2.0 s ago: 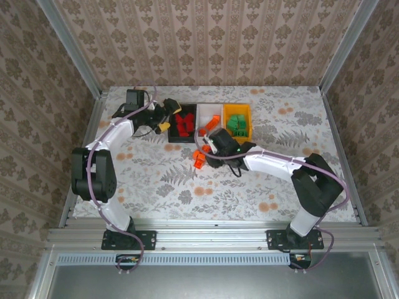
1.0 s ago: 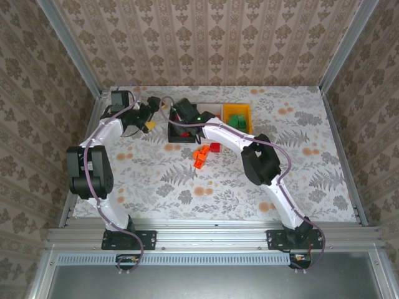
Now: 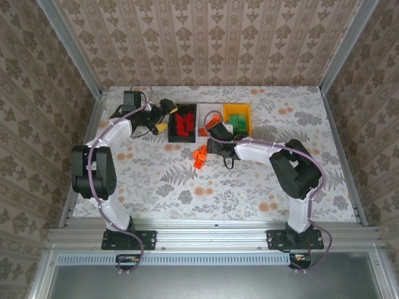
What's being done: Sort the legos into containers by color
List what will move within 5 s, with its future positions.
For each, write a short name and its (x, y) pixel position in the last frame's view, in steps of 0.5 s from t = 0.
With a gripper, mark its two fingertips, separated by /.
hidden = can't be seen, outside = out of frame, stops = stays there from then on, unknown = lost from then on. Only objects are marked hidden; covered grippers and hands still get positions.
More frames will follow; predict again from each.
robot's left gripper: (167, 125)/(176, 110) (167, 125)/(176, 110) (167, 125)/(176, 110) (167, 125)/(176, 110) (153, 127)/(160, 110) (155, 126)/(162, 109) (172, 122)/(187, 112) (189, 157)/(210, 161) (190, 162)/(206, 166) (194, 162)/(202, 164) (199, 151)/(207, 153)
robot's right gripper: (213, 146)/(228, 147) (209, 144)/(223, 146) (211, 145)/(220, 146) (208, 147)/(216, 147) (181, 124)/(188, 123) (177, 119)/(189, 116) (220, 123)/(235, 121) (251, 145)/(266, 147) (250, 145)/(264, 148) stops

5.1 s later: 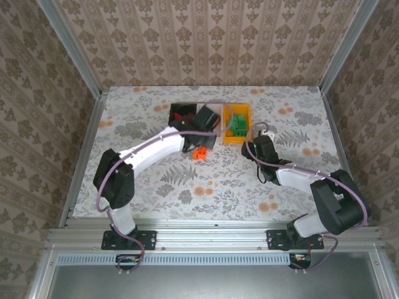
robot's left gripper: (202, 138)/(210, 140) (209, 124)/(216, 125) (206, 120)/(219, 123) (189, 140)/(208, 144) (187, 154)/(198, 155) (187, 152)/(196, 154) (185, 153)/(194, 154) (180, 154)/(194, 156) (185, 160)/(195, 162) (187, 159)/(192, 160) (198, 133)/(203, 134)
robot's right gripper: (247, 144)/(260, 148) (236, 144)/(254, 149) stops

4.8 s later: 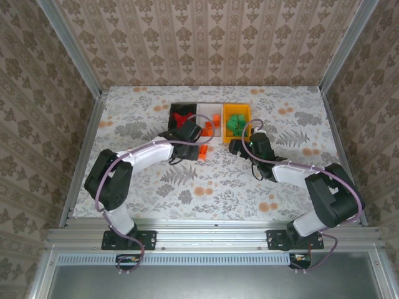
long orange lego brick: (203, 152) (203, 152) (203, 152) (203, 152) hidden hidden (207, 128) stops
robot's left gripper: (189, 152)/(193, 153) (209, 126)/(214, 127) (203, 121)/(217, 124) (192, 154)/(209, 158) (198, 155)/(204, 157) (207, 125)/(214, 127) (202, 124)/(216, 127) (177, 118)/(201, 124) (131, 145)/(157, 147) (116, 152)/(140, 153) (125, 141)/(146, 144)
robot's right gripper: (233, 143)/(252, 147) (235, 142)/(255, 146) (235, 142)/(254, 146) (235, 142)/(254, 146) (235, 142)/(254, 146) (235, 142)/(254, 146) (235, 142)/(254, 146) (237, 141)/(257, 145) (236, 136)/(259, 133) (267, 139)/(292, 139) (270, 140)/(293, 141)

